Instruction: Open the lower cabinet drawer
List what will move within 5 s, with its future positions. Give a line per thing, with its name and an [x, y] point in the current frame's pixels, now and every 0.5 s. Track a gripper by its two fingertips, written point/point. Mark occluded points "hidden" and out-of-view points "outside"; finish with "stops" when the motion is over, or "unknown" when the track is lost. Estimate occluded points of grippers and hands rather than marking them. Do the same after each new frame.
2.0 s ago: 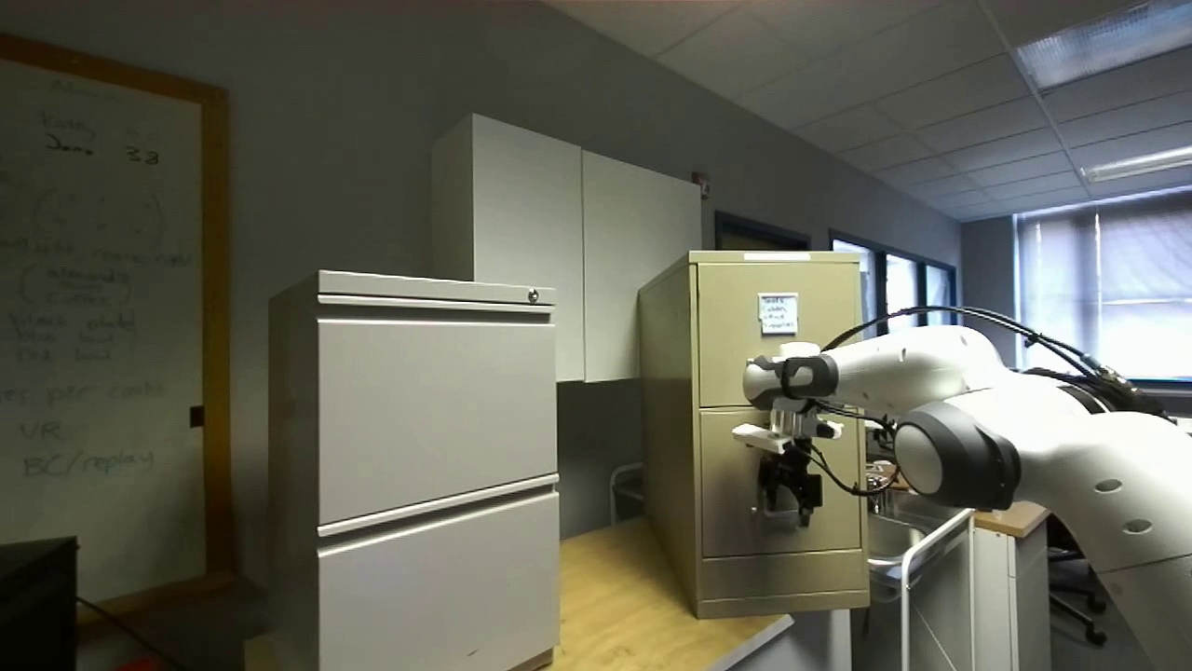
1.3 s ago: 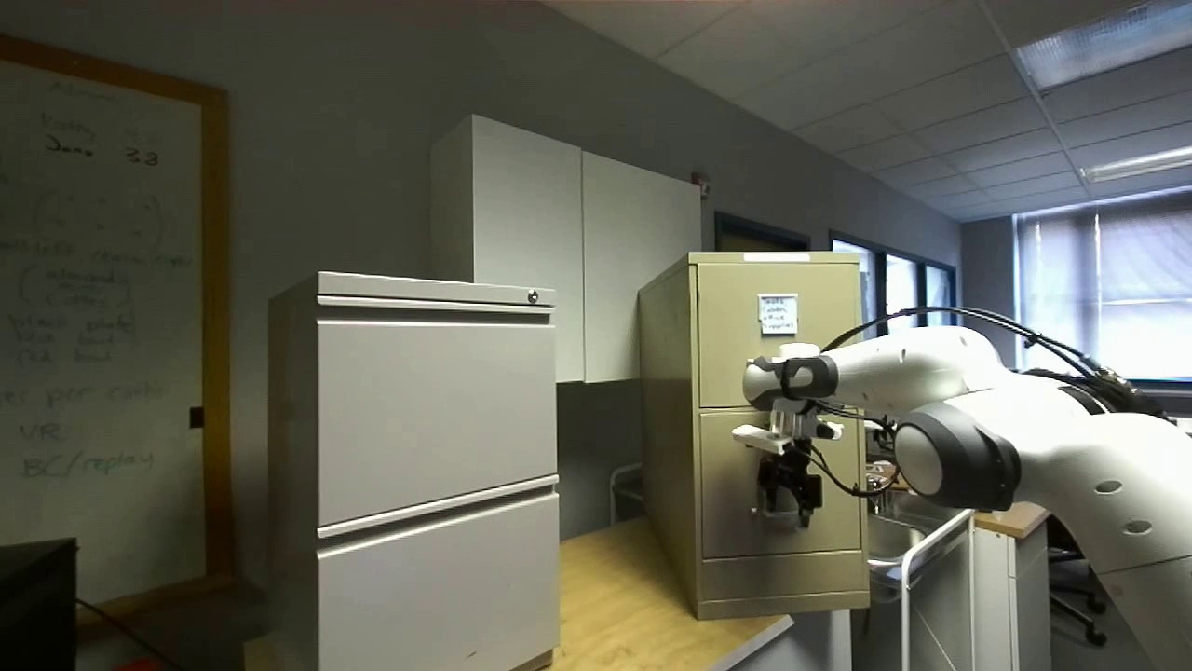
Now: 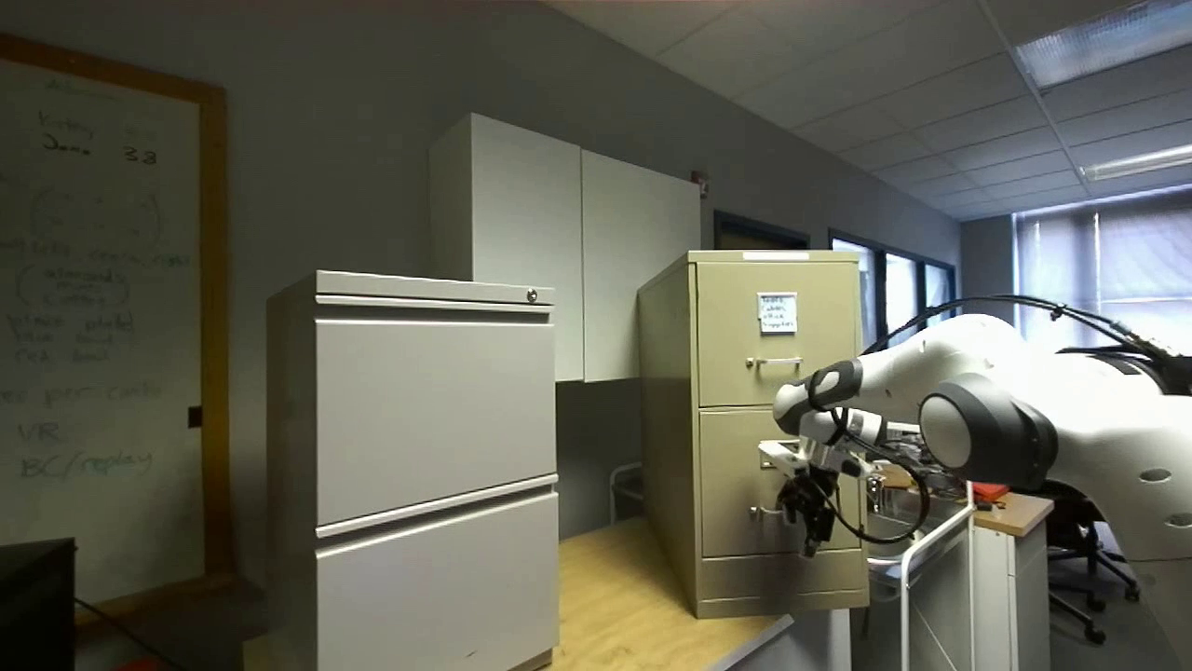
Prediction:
gripper: [808, 555]/[786, 533] [841, 569]/[825, 541] [860, 561]/[848, 527] [852, 520]/[843, 482] [825, 490]/[816, 455] [797, 501]/[787, 470] [793, 536]/[783, 506] [792, 544]/[782, 516] [790, 543]/[777, 520] [786, 534]/[777, 521] [786, 535]/[777, 521]

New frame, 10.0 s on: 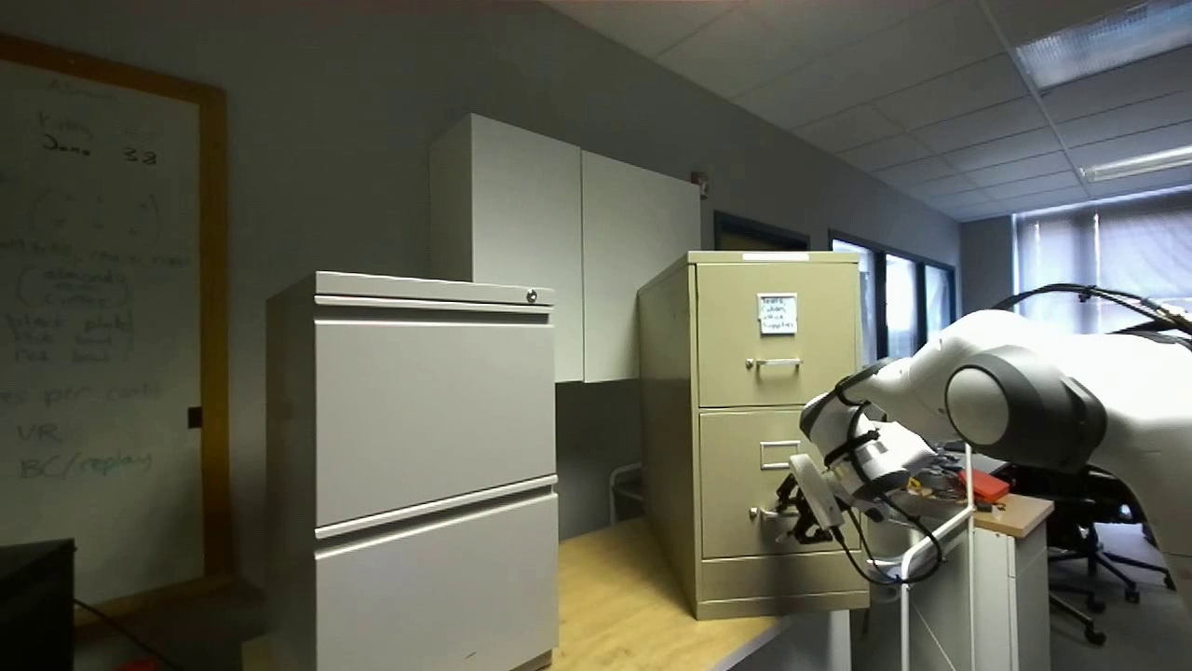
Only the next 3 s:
beige metal file cabinet drawer: [780, 483] [785, 487] [797, 498] [815, 513] [829, 525] [839, 532] [842, 535]
gripper: [781, 538]/[771, 517] [785, 545]/[777, 522] [805, 561]/[793, 537] [827, 587]/[814, 560] [855, 615]/[839, 583] [870, 627]/[853, 593] [871, 627]/[854, 594]

